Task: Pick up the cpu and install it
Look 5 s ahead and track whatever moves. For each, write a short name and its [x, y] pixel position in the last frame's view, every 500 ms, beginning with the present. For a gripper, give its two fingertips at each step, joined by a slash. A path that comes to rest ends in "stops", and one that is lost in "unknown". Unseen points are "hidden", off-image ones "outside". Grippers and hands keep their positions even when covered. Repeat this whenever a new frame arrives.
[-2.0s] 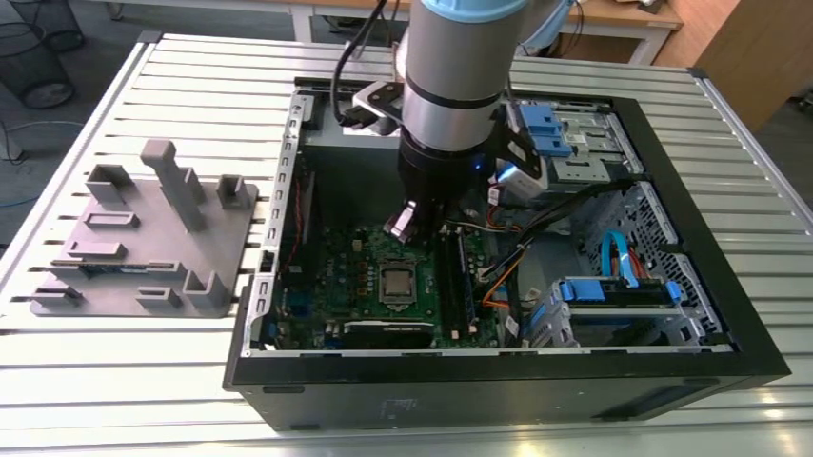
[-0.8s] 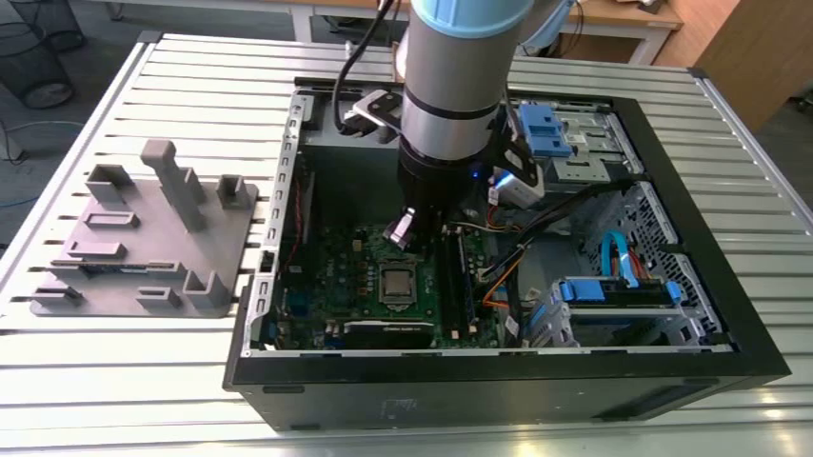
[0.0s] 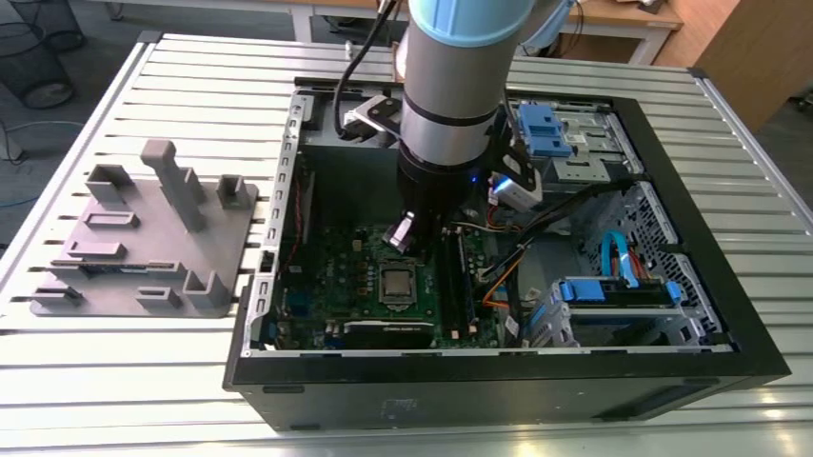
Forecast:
gripper: [426, 263]/[426, 263] [426, 265]/[426, 265] [426, 269]/[426, 269] [426, 273]/[425, 273] [425, 278]/[425, 278] [425, 280]/[425, 280] [424, 281]/[424, 281] stops

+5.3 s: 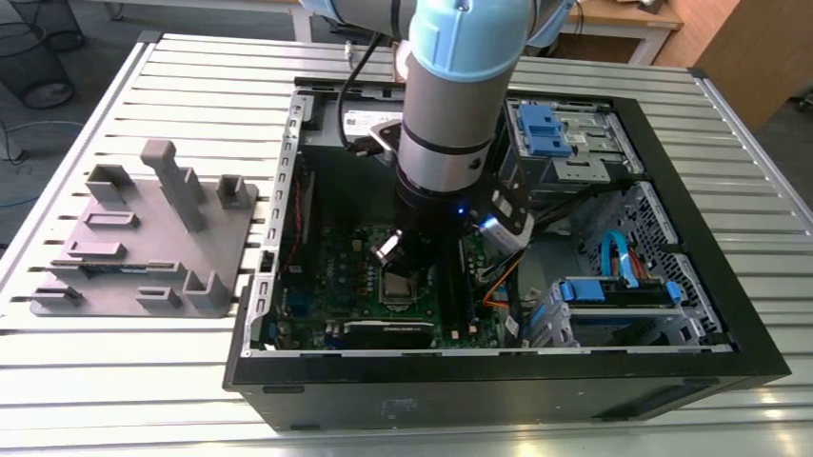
gripper: [422, 287]/[421, 288] [422, 288]/[421, 288] [423, 288]/[423, 289] [426, 289]/[425, 290] [427, 291]/[427, 291] [427, 294]/[427, 295] [427, 296]/[426, 296] [428, 297]/[427, 297] [428, 297]/[427, 297] stops

